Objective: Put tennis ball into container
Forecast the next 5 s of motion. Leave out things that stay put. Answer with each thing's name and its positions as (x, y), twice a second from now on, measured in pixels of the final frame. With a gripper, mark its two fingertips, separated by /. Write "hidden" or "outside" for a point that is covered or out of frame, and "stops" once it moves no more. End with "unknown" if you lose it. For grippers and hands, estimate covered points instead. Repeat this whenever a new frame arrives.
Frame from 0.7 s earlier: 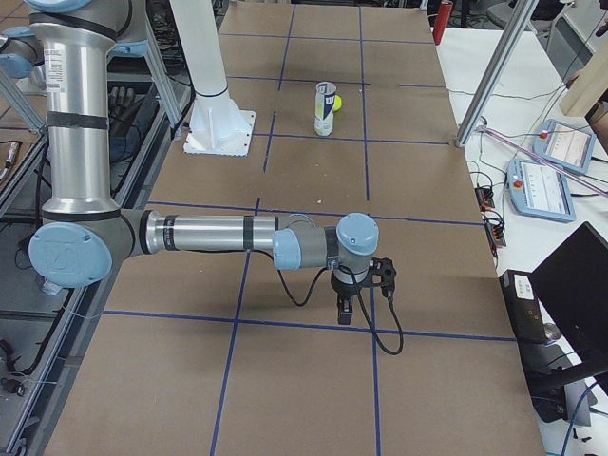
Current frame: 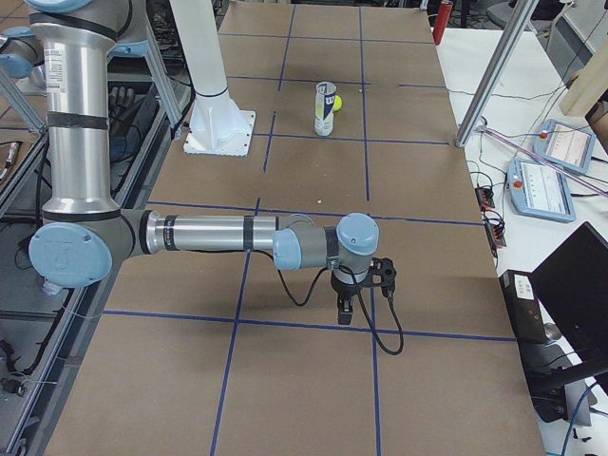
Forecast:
yellow tennis ball: (334, 103) (334, 103) (334, 103) (334, 103) (334, 103) (334, 103) (336, 91) (339, 76) (342, 60) (340, 50) (336, 60)
left gripper: outside outside (348, 55)/(349, 49) (342, 70)/(342, 63) (334, 92)/(334, 85) (334, 102)/(334, 97) (336, 94)/(336, 88) (339, 79)/(339, 73) (342, 64)/(342, 57) (341, 54)/(341, 47) (338, 60)/(338, 53)

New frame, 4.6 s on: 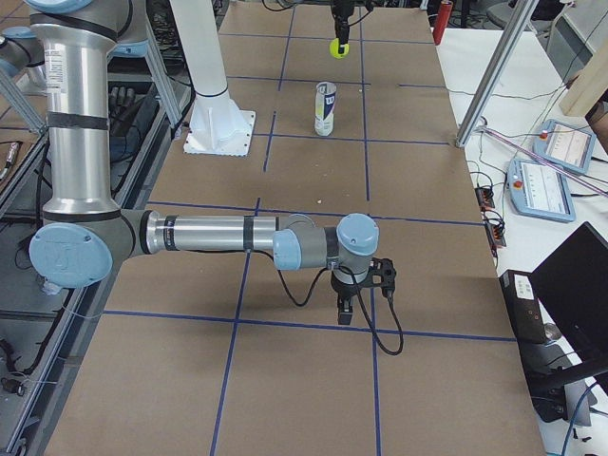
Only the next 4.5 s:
yellow tennis ball: (339, 48) (335, 63) (330, 77) (326, 91) stops
left gripper: (341, 52)/(341, 46) (337, 62)/(338, 55) (334, 72)/(334, 64) (330, 81)/(331, 73) (329, 73)/(329, 64) outside outside outside outside outside

